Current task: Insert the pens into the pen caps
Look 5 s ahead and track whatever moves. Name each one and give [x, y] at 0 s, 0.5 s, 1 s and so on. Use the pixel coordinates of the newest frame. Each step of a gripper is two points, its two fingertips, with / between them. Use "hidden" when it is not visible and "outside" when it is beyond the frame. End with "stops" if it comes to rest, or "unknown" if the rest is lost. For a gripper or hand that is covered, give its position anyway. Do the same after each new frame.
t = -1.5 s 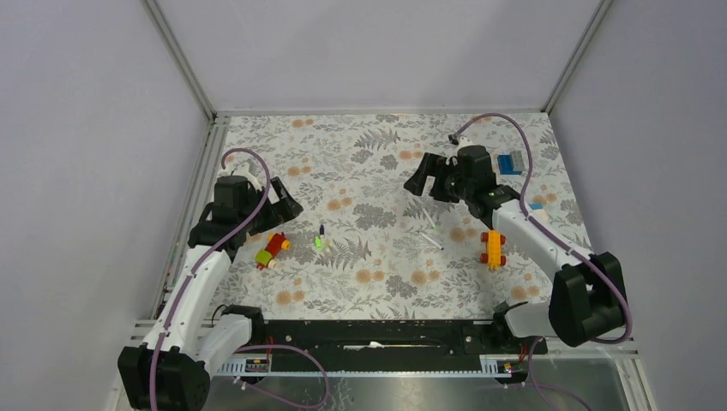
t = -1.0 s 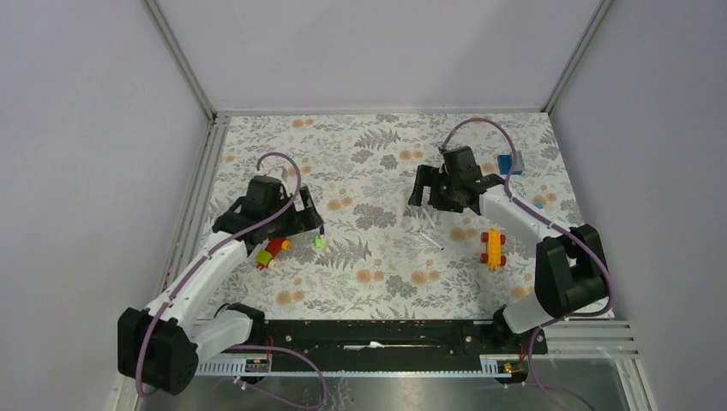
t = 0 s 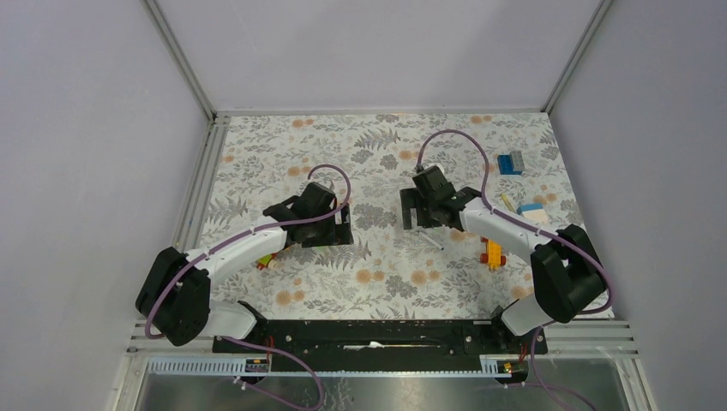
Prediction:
white pen: hidden hidden hidden [429, 217] [429, 217] [426, 215] [411, 206] [393, 202] [389, 209] stops
robot's left gripper: [324, 243]/[352, 240] [323, 239]/[351, 236] [321, 235]/[349, 232] [321, 235]/[348, 232] [321, 235]/[348, 232] [322, 235]/[348, 232] [337, 223]/[362, 220] [360, 204]/[379, 200] [372, 194]/[385, 191] [377, 193]/[386, 190] [379, 196]/[387, 193]
robot's right gripper: [408, 223]/[437, 220] [415, 227]/[443, 224] [418, 220]/[440, 216] [424, 220]/[440, 218] [429, 217]/[430, 217] [425, 217]/[425, 217] [408, 202]/[408, 202] [392, 199]/[392, 199] [386, 202]/[386, 202] stops

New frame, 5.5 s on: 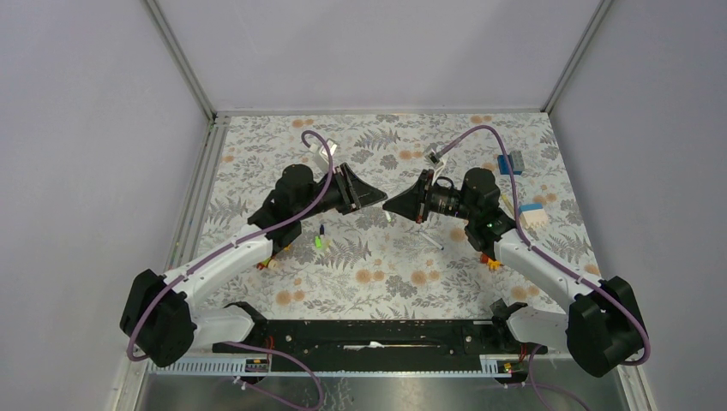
robot's left gripper: [382, 196]/[386, 194] [384, 197]/[385, 197] [384, 196]/[385, 196] [385, 197]/[386, 197] [383, 193]/[383, 193] [383, 191]/[384, 191] [382, 190]/[383, 190] [382, 190]/[383, 189] [369, 194]/[380, 189] [335, 225]/[351, 218] [326, 237]/[343, 231]

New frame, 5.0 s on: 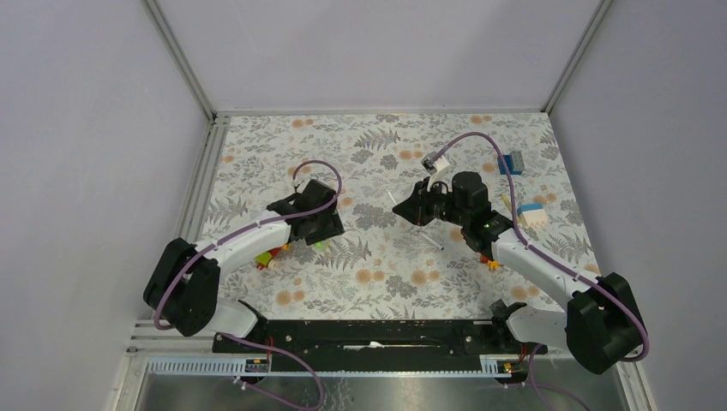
white pen: [394, 202] [395, 204] [395, 204] [396, 204] [400, 203] [418, 197] [423, 196] stops
green pen cap: [319, 243] [319, 243] [319, 243] [320, 243] [323, 240] hidden [365, 253] hidden hidden hidden hidden
robot's left gripper: [323, 237]/[340, 231] [309, 237]/[323, 231] [310, 243]/[321, 237] [315, 242]/[318, 240] [323, 233]/[327, 232] [360, 241]/[364, 242] [358, 247]/[377, 252] [366, 254]/[385, 259] [379, 256]/[399, 260] [371, 253]/[391, 257] [361, 253]/[382, 256]
robot's right gripper: [393, 209]/[395, 208] [394, 210]/[395, 209] [394, 211]/[395, 210] [394, 211]/[395, 210] [397, 208]/[399, 207] [418, 201]/[420, 200] [421, 200]/[423, 199] stops

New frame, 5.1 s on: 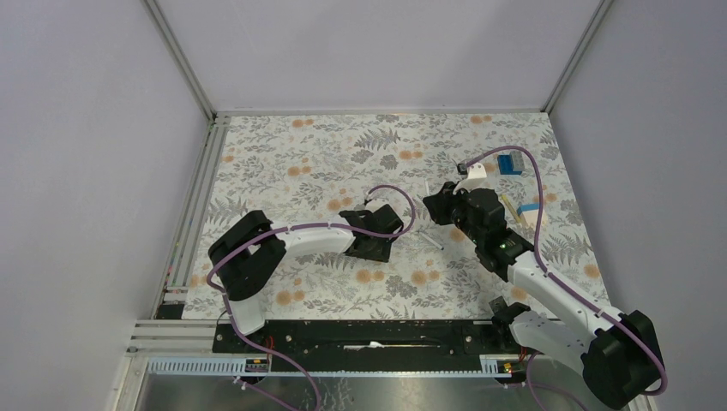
robot's left gripper: [360, 253]/[381, 256] [358, 251]/[379, 254] [358, 246]/[379, 250] [363, 246]/[371, 247] [355, 246]/[377, 251] [360, 237]/[381, 241] [360, 243]/[377, 247] [362, 246]/[375, 249] [363, 246]/[372, 248] stops

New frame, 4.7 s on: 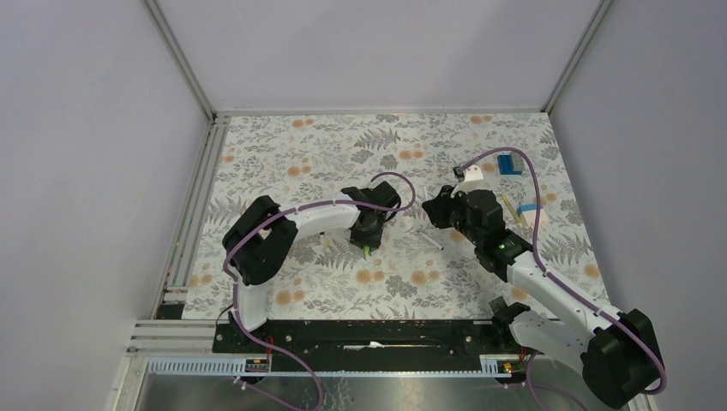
white pen: [425, 203] [425, 202] [416, 194] [399, 185] [380, 188] [366, 191] stops
green pen cap: [368, 250] [367, 248] hidden [341, 176] [344, 164] [352, 163] [353, 165] stops
robot's left gripper: [363, 246]/[371, 248] [367, 246]/[369, 247] [365, 225]/[367, 225] [348, 183]/[350, 183] [344, 162]/[345, 162] [353, 161]/[353, 161] [354, 161]/[354, 162] [354, 163]/[354, 163] stops
robot's right gripper: [424, 203]/[426, 203] [424, 203]/[426, 203] [415, 201]/[417, 200] [396, 189]/[398, 188] [377, 196]/[378, 194] [366, 202]/[367, 200] stops

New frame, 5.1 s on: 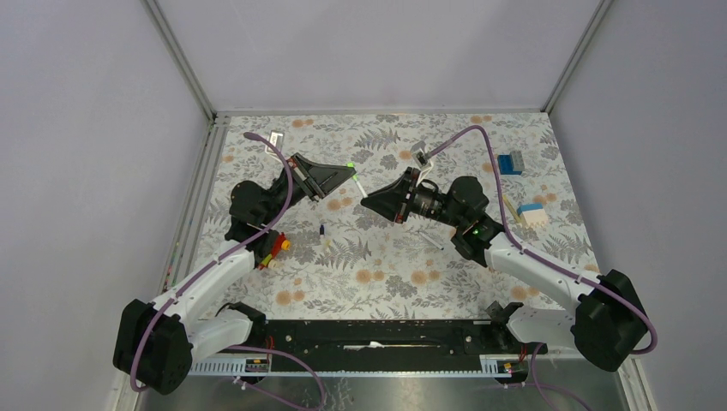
white pen: [361, 188] [358, 185] [354, 179] [349, 177] [343, 175] [341, 172] [338, 170] [336, 172] [337, 174] [339, 176] [341, 180]
green pen cap: [353, 170] [350, 168] [346, 163] [341, 162] [335, 161] [332, 160] [329, 158] [328, 158] [329, 160] [331, 162] [334, 166]
robot's left gripper: [353, 168]/[354, 168] [352, 166]/[352, 166] [349, 162]/[349, 162] [344, 162]/[344, 162] [337, 159]/[338, 159] [332, 159]/[333, 158] [332, 159]/[333, 158] [332, 158]/[333, 158] [333, 160]/[334, 160] [335, 162]/[335, 162] [337, 168]/[338, 168]
robot's right gripper: [361, 199]/[362, 198] [359, 196]/[360, 194] [356, 191]/[356, 189] [351, 188]/[353, 187] [345, 184]/[347, 183] [342, 180]/[344, 179] [340, 181]/[343, 179] [338, 183]/[340, 182] [338, 186]/[339, 185] [340, 187]/[341, 185] [343, 190]/[345, 189]

